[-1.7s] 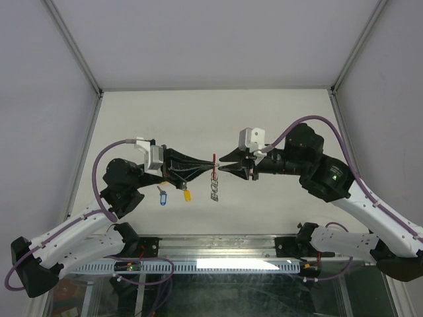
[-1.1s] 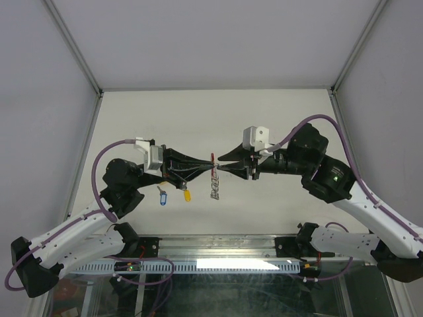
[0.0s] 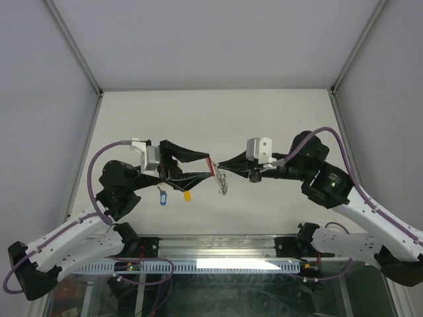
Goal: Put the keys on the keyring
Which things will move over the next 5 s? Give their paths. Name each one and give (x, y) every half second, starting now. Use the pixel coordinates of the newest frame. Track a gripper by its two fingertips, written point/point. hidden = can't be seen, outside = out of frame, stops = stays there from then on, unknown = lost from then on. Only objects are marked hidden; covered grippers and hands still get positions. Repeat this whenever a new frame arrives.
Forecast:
metal keyring holder with red handle: (219, 176) (225, 175) (231, 174) (234, 180) (239, 197) (238, 199) (237, 186) (234, 183) (234, 190) (234, 193) (235, 187)
robot's left gripper: (210, 155)/(213, 172) (199, 148)/(208, 167) (189, 149)/(203, 162) (184, 149)/(199, 159) (182, 156)/(197, 161) (174, 174)/(189, 172) (172, 174)/(185, 173) (179, 179)/(190, 177) (179, 187)/(187, 185) (181, 190)/(187, 188) (182, 190)/(186, 189)
robot's right gripper: (218, 165)/(218, 165) (230, 166)/(230, 166) (233, 170)/(233, 170) (239, 177)/(239, 177) (245, 182)/(245, 182) (241, 182)/(241, 182) (238, 179)/(238, 179) stops

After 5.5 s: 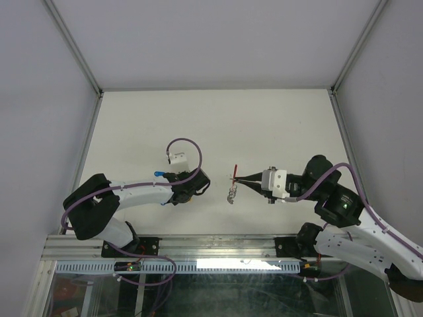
metal keyring holder with red handle: (233, 185) (230, 184) (226, 183) (227, 190) (234, 195) (229, 203) (229, 206) (226, 199) (224, 183) (220, 194) (219, 201)
key with yellow tag: (187, 193) hidden hidden (207, 175) (217, 170) (219, 178) (222, 180) (215, 177) stops
robot's left gripper: (183, 189)/(185, 189) (184, 188)/(184, 188) (198, 177)/(199, 177) (206, 166)/(206, 166) (218, 165)/(219, 166) (221, 173)/(221, 174) (225, 177)/(225, 178) (220, 177)/(220, 177) (213, 167)/(213, 168) (216, 166)/(216, 167) (217, 169)/(217, 170)
robot's right gripper: (234, 179)/(234, 179) (233, 178)/(233, 178) (226, 171)/(226, 171) (231, 177)/(231, 177) (236, 185)/(236, 185) (231, 195)/(231, 195) (231, 198)/(231, 198) (228, 190)/(228, 190) (228, 177)/(228, 177) (223, 178)/(223, 178) (220, 176)/(220, 176)

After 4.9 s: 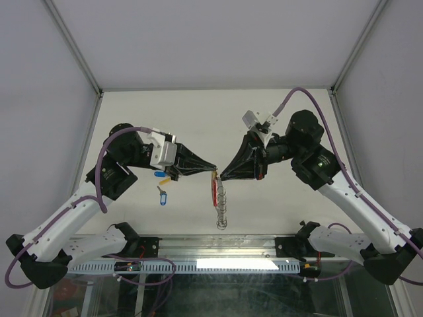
metal keyring holder with red handle: (219, 201) (219, 201) (218, 200) (220, 193) (224, 180) (226, 181) (217, 184) (214, 179) (219, 171) (230, 174) (227, 166)
key with yellow tag: (214, 175) (214, 177) (212, 179) (212, 178) (215, 176) (213, 175) (212, 173) (212, 171) (213, 168) (212, 166) (211, 164)
robot's left gripper: (217, 168)/(216, 169) (217, 170)/(216, 171) (217, 173)/(217, 174) (217, 174)/(217, 175) (216, 170)/(215, 171) (215, 168)/(215, 169) (215, 167)/(215, 168) (215, 166)/(215, 167) (216, 161)/(216, 162) (214, 159)/(214, 160) (213, 157)/(213, 158)
robot's right gripper: (220, 177)/(220, 177) (220, 176)/(220, 176) (218, 182)/(218, 182) (219, 180)/(219, 180) (234, 172)/(234, 172) (228, 170)/(228, 170) (220, 178)/(220, 178) (219, 177)/(219, 177) (225, 161)/(225, 161) (228, 152)/(228, 152) (227, 166)/(227, 166)

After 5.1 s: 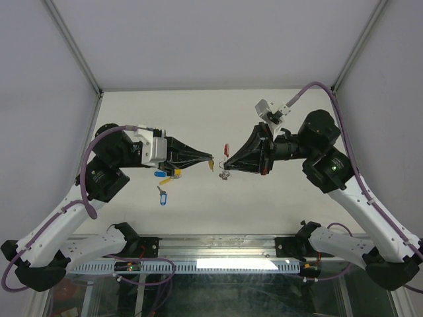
metal keyring holder with red handle: (225, 162) (221, 188) (219, 176) (218, 168) (220, 180) (222, 188) (222, 183) (221, 172) stops
robot's right gripper: (224, 166)/(224, 166) (223, 166)/(223, 166) (220, 164)/(220, 164) (220, 164)/(220, 164) (220, 162)/(220, 162) (222, 159)/(222, 159) (223, 154)/(223, 154) (223, 160)/(223, 160) stops

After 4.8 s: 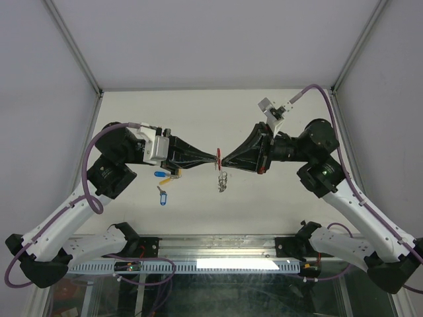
metal keyring holder with red handle: (221, 170) (222, 170) (225, 191) (220, 179) (220, 173) (223, 181) (223, 183) (224, 174) (225, 171) (226, 172) (228, 173)
robot's right gripper: (222, 161)/(222, 161) (224, 157)/(224, 157) (225, 166)/(225, 166) (222, 164)/(222, 164) (221, 165)/(221, 165) (223, 162)/(223, 162) (224, 159)/(224, 159) (225, 158)/(225, 158) (226, 157)/(226, 157) (226, 156)/(226, 156) (228, 151)/(228, 151)

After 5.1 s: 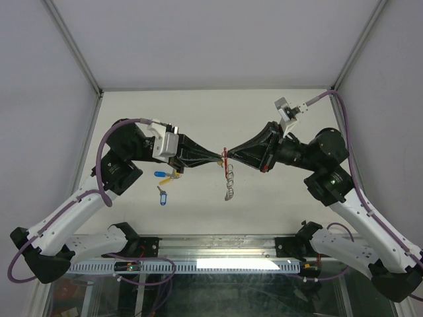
metal keyring holder with red handle: (228, 174) (226, 168) (230, 164) (230, 168) (229, 166) (230, 168) (232, 169) (232, 168) (231, 169) (223, 177) (220, 180)
key with yellow tag: (220, 162) (221, 161) (226, 157) (227, 157) (227, 157) (228, 157) (229, 158) (230, 158) (228, 160) (218, 164) (215, 165)
robot's left gripper: (222, 158)/(222, 159) (223, 156)/(223, 158) (223, 155)/(223, 164) (224, 149)/(224, 159) (230, 152)/(230, 158) (227, 147)/(227, 157) (228, 146)/(229, 155) (231, 151)/(231, 152) (231, 151)/(231, 152) (227, 156)/(227, 157) (224, 163)/(224, 164)
robot's right gripper: (228, 151)/(228, 151) (229, 149)/(229, 149) (234, 148)/(234, 148) (233, 150)/(233, 150) (232, 150)/(232, 150) (234, 150)/(234, 150) (234, 150)/(234, 150) (234, 150)/(234, 150) (236, 151)/(237, 149) (239, 154)/(240, 150) (231, 172)/(232, 169)

